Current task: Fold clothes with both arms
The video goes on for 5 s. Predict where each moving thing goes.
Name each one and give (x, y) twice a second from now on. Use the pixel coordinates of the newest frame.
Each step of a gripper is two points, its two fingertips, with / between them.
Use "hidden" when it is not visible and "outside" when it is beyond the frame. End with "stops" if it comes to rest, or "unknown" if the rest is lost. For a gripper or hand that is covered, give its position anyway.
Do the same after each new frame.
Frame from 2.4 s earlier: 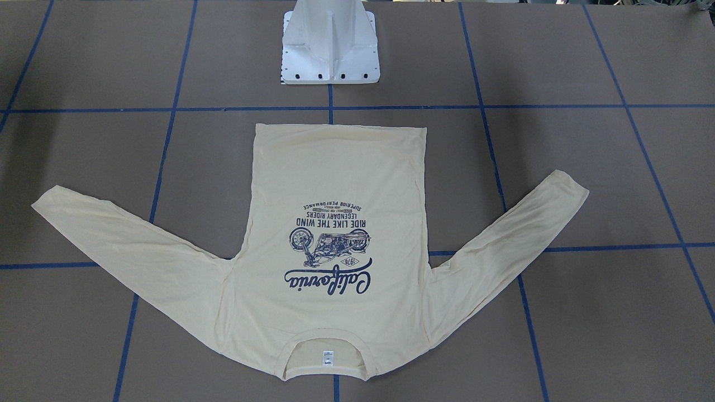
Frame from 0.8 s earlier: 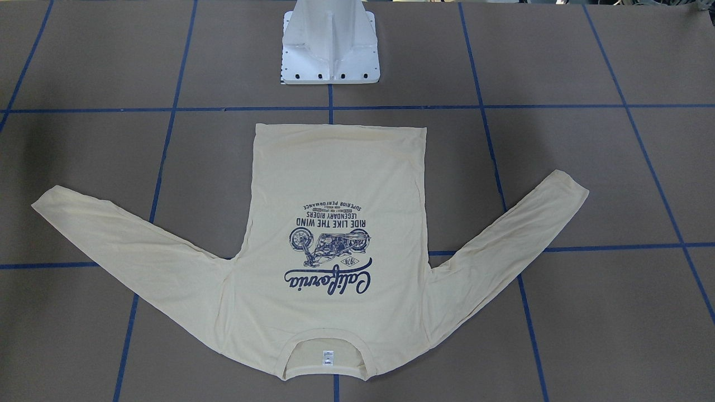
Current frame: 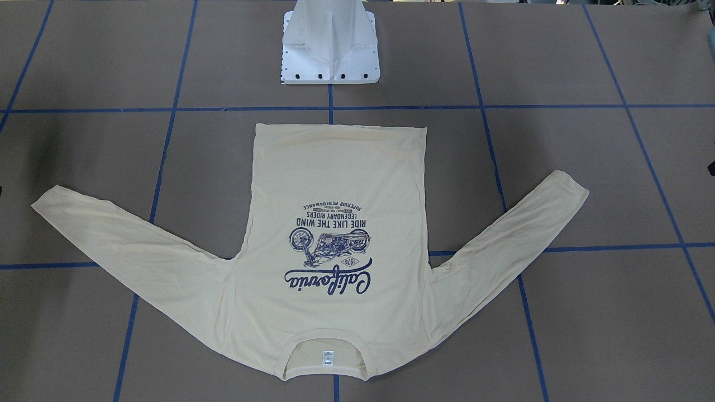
robot's right gripper: (5, 192)/outside (44, 195)/(3, 201) (58, 196)/(17, 199) (66, 195)/(27, 200) (68, 196)/(29, 201) (70, 194)/(32, 199) (71, 192)/(35, 197) (64, 196)/(51, 197) (65, 196)/(63, 196) (85, 196)/(83, 196) (134, 220)/(132, 221)

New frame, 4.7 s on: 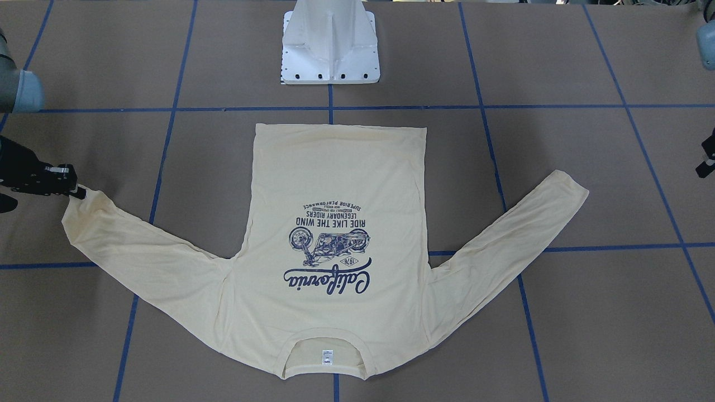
cream long-sleeve printed shirt: (328, 255) (339, 256) (344, 256) (350, 254) stops
robot's left gripper: outside/(701, 176) outside/(701, 178) outside/(701, 179) outside/(702, 182) outside/(703, 184) outside/(703, 187) outside/(705, 194) outside/(705, 195) outside/(705, 195) outside/(674, 203) (650, 196)/(613, 196)
robot's right gripper: (98, 204)/(97, 205) (162, 230)/(160, 231) (225, 248)/(222, 249) (300, 254)/(297, 256) (356, 250)/(354, 251) (366, 247)/(363, 248) (371, 251)/(369, 252) (399, 252)/(381, 258) (416, 249)/(372, 261) (381, 249)/(334, 256) (317, 233)/(268, 236)

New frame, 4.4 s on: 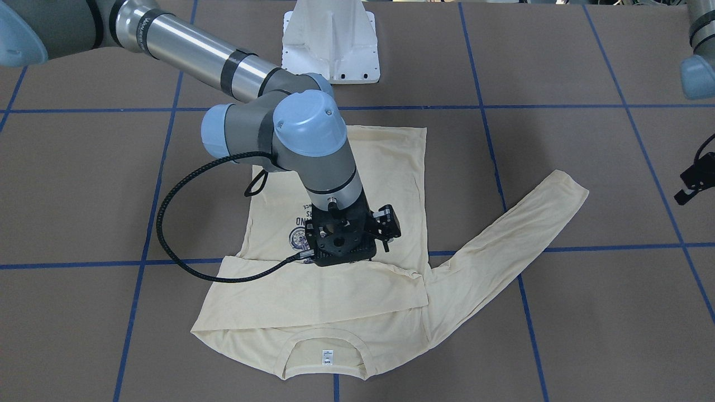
robot's left gripper: outside/(681, 202) (660, 198)/(622, 196) (601, 191)/(568, 195) (595, 186)/(563, 191) (590, 184)/(560, 189) (586, 186)/(563, 190) (575, 189)/(570, 190) (567, 185)/(566, 186) (556, 175)/(556, 175) (563, 177)/(563, 177) (511, 194)/(510, 194)
robot's right gripper: (387, 249)/(340, 258) (328, 236)/(280, 240) (252, 214)/(202, 217) (223, 201)/(172, 205) (224, 197)/(173, 201) (225, 194)/(174, 199) (223, 194)/(173, 198) (219, 194)/(169, 198) (211, 186)/(162, 190) (203, 180)/(154, 184) (166, 168)/(117, 172)

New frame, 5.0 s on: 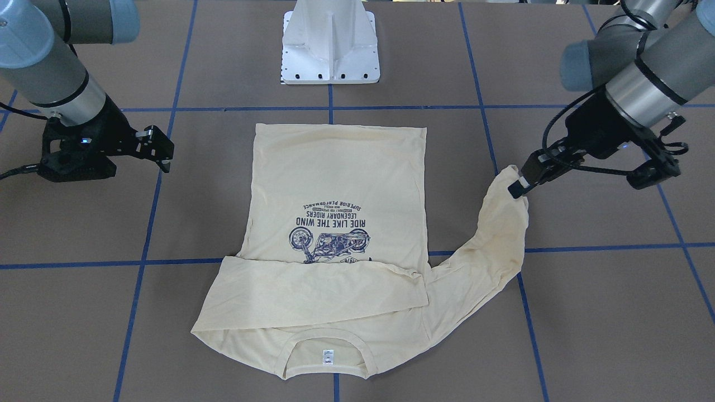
cream long-sleeve printed shirt: (347, 254) (341, 254) (335, 254) (329, 254) stops
robot's left gripper: (514, 194)/(513, 194) (398, 158)/(397, 158) (329, 161)/(328, 161) (320, 199)/(320, 199) (289, 204)/(288, 204) (276, 215)/(275, 215) (271, 218)/(270, 218) (290, 207)/(259, 210) (341, 184)/(311, 184) (396, 147)/(363, 143) (409, 133)/(376, 126)
robot's right gripper: (168, 169)/(119, 172) (121, 168)/(70, 172) (105, 171)/(53, 174) (105, 171)/(53, 174) (104, 171)/(53, 174) (103, 173)/(52, 175) (103, 176)/(52, 178) (108, 176)/(57, 178) (145, 169)/(99, 174) (221, 155)/(182, 158) (265, 136)/(230, 139)

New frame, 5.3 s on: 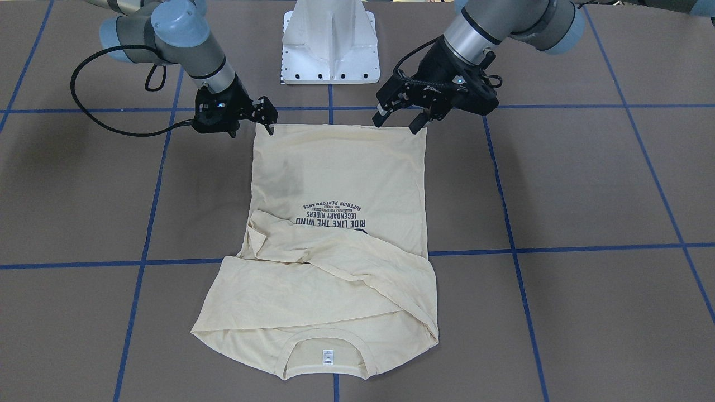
robot's left gripper: (411, 131)/(378, 125) (412, 123)/(377, 116) (411, 122)/(376, 114) (411, 121)/(376, 113) (411, 120)/(376, 113) (413, 121)/(378, 114) (423, 123)/(390, 120) (436, 122)/(404, 126) (438, 129)/(408, 135) (436, 133)/(412, 137) (433, 133)/(412, 137)
robot's right gripper: (275, 133)/(241, 136) (284, 136)/(251, 138) (280, 137)/(248, 139) (278, 136)/(250, 136) (268, 136)/(262, 136) (267, 130)/(267, 131) stops

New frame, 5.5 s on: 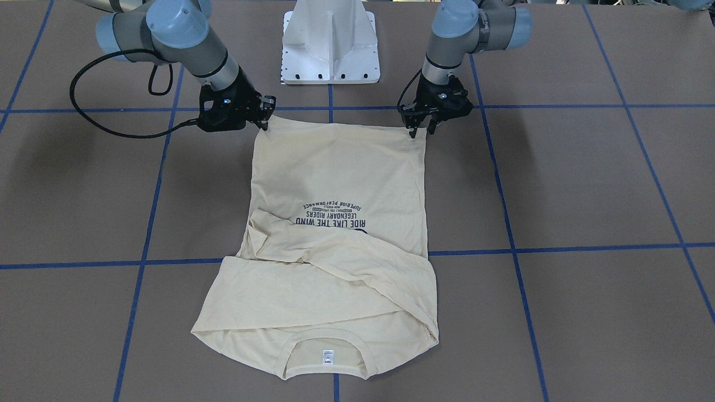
cream long-sleeve printed shirt: (328, 252) (328, 252) (326, 242) (322, 230) (319, 218) (317, 208) (316, 215) (316, 227) (316, 237) (315, 246) (315, 255)
robot's left gripper: (429, 134)/(412, 137) (419, 134)/(414, 136) (413, 133)/(413, 133) (417, 122)/(417, 122) (405, 92)/(404, 92) (397, 76)/(397, 76) (396, 90)/(395, 90) (421, 116)/(421, 116) (432, 171)/(431, 171) (430, 198)/(429, 198) (429, 224)/(428, 224)
robot's right gripper: (265, 127)/(265, 127) (265, 128)/(264, 128) (265, 127)/(264, 127) (249, 115)/(249, 115) (244, 96)/(244, 96) (244, 81)/(243, 81) (235, 99)/(235, 99) (230, 131)/(229, 132) (211, 183)/(211, 183) (208, 226)/(208, 226) (207, 240)/(207, 240)

